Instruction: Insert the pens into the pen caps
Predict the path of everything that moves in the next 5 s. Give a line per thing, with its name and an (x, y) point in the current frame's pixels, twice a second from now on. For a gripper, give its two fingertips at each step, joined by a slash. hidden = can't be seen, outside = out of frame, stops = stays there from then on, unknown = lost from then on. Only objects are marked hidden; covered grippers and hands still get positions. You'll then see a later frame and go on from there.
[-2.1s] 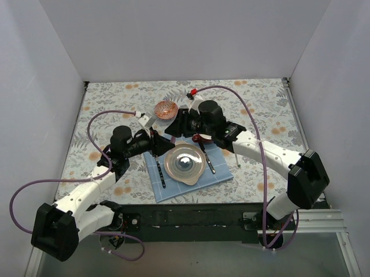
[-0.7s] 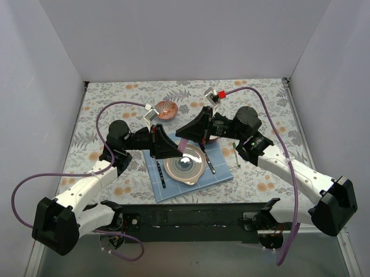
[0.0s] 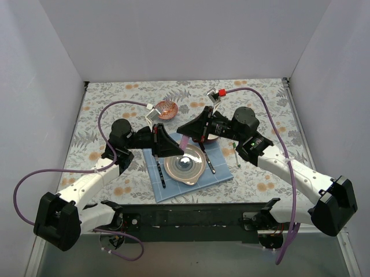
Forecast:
pink highlighter pen: (184, 143) (184, 140) (182, 137) (180, 136) (180, 134) (180, 134) (180, 135) stops
pink-purple pen cap: hidden hidden hidden (251, 140) (251, 141) (252, 141) (251, 146) (250, 153) (208, 123) (191, 122) (188, 123)
robot's left gripper: (185, 150)/(184, 152) (185, 138)/(186, 139) (174, 139)/(176, 140) (180, 145)/(181, 146) stops
robot's right gripper: (177, 129)/(177, 129) (189, 129)/(198, 127) (237, 133)/(247, 139) (252, 139)/(257, 147) (252, 139)/(257, 147) (253, 138)/(257, 145) (254, 143)/(256, 146) (250, 150)/(253, 153) (207, 119)/(210, 120) (189, 118)/(192, 119) (183, 119)/(186, 119)

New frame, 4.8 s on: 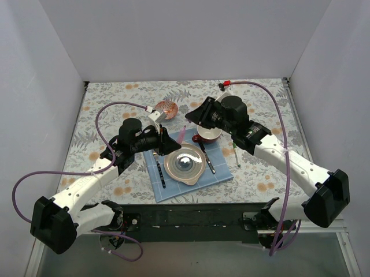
pink highlighter pen: (181, 136) (180, 139) (180, 142) (181, 142) (182, 142) (176, 122) (173, 113) (177, 134) (179, 144) (180, 146) (183, 146)
pink-purple pen cap: (189, 120) (186, 127) (183, 134) (183, 135) (184, 133) (176, 112) (172, 103) (177, 124) (178, 136) (179, 138) (183, 137)
robot's left gripper: (179, 144)/(181, 146) (178, 146)/(180, 147) (178, 150)/(180, 151) (179, 148)/(181, 148) (180, 148)/(182, 149) (174, 125)/(177, 126) (176, 118)/(179, 119) (180, 148)/(182, 150) (182, 151)/(182, 153) stops
robot's right gripper: (187, 115)/(190, 116) (182, 126)/(185, 127) (180, 133)/(183, 133) (180, 132)/(184, 133) (181, 134)/(184, 135) (170, 161)/(170, 161) (174, 164)/(177, 164) (182, 122)/(194, 115) (170, 131)/(174, 128) (173, 132)/(175, 130) (178, 131)/(180, 130)

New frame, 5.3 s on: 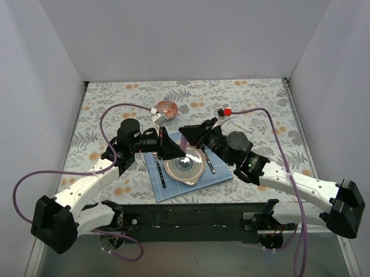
pink highlighter pen: (184, 144) (179, 129) (178, 132) (224, 120) (245, 147) (242, 154) stops
pink-purple pen cap: (184, 136) (179, 119) (178, 122) (223, 108) hidden hidden hidden (239, 147) stops
robot's left gripper: (185, 150)/(185, 151) (182, 139)/(183, 141) (181, 145)/(182, 147) (178, 138)/(184, 149) (164, 129)/(178, 133) (155, 125)/(171, 127) (150, 124)/(167, 125) (149, 123)/(167, 125) (149, 123)/(167, 125) (150, 123)/(167, 126) (154, 124)/(170, 128)
robot's right gripper: (180, 130)/(182, 129) (176, 131)/(184, 127) (174, 134)/(174, 134) (218, 113)/(220, 113) (244, 150)/(246, 150) (242, 155)/(245, 155) (241, 152)/(246, 152) (237, 127)/(243, 126) (243, 128)/(248, 127) (245, 130)/(247, 130) (247, 140)/(248, 139)

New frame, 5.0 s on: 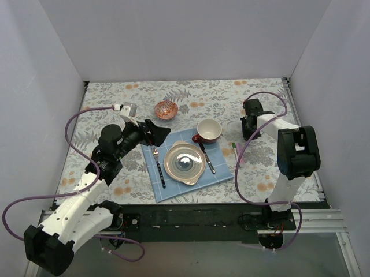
thin white pen: hidden hidden (227, 126) (225, 129) (220, 131) (219, 132) (219, 132) (220, 132) (223, 128) (222, 126) (218, 124)
robot's left gripper: (154, 124)/(170, 128) (165, 117)/(179, 115) (199, 122)/(210, 121) (218, 122)/(228, 122) (227, 124)/(228, 124) (226, 128)/(228, 128) (226, 128)/(227, 128) (225, 127)/(229, 128) (224, 132)/(227, 133) stops
robot's right gripper: (247, 140)/(248, 140) (249, 138)/(250, 139) (232, 132)/(233, 132) (225, 131)/(225, 131) (220, 136)/(221, 135) (215, 143)/(217, 142) (214, 144)/(215, 144) (215, 144)/(215, 144) (216, 138)/(216, 138) (216, 138)/(216, 138) (213, 147)/(218, 146)

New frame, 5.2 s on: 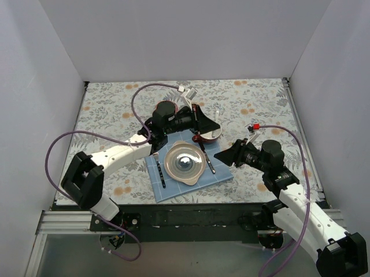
thin white pen: (216, 123) (184, 124) (167, 135) (158, 131) (159, 132) (173, 130) (185, 131) (184, 132) stops
robot's left gripper: (218, 125)/(220, 125) (184, 129)/(186, 130) (167, 135)/(169, 136) (159, 131)/(161, 132) (154, 131)/(157, 132) (179, 130)/(181, 130) (189, 134)/(191, 134) (189, 136)/(190, 136) (190, 133)/(193, 135) (192, 134)/(194, 134) (193, 134)/(194, 135)
robot's right gripper: (215, 154)/(219, 153) (229, 143)/(237, 145) (249, 142)/(257, 146) (247, 142)/(255, 145) (244, 142)/(251, 145) (207, 139)/(212, 137) (188, 149)/(189, 142) (178, 146)/(178, 145) stops

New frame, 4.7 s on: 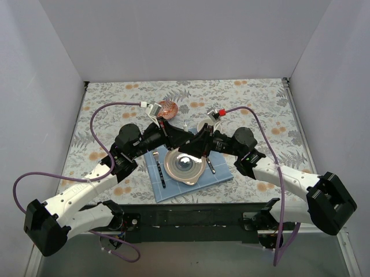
thin white pen: (186, 134) (186, 134) (188, 134) (202, 132) (211, 134) (212, 137) (213, 138) stops
small blue pen cap: hidden hidden hidden hidden (101, 161) (101, 161) (101, 161) (101, 161) hidden (120, 161) (120, 161)
robot's left gripper: (193, 133)/(194, 134) (193, 135)/(194, 136) (193, 136)/(194, 137) (166, 108)/(183, 105) (105, 130)/(108, 114) (93, 157)/(92, 143) (99, 162)/(98, 151) (101, 163)/(101, 161) (109, 158)/(110, 156) (119, 164)/(122, 149) (115, 125)/(129, 120)
robot's right gripper: (179, 147)/(180, 144) (179, 146)/(179, 144) (180, 147)/(180, 146) (194, 139)/(195, 139) (204, 143)/(205, 143) (205, 146)/(206, 146) (207, 147)/(207, 147) stops

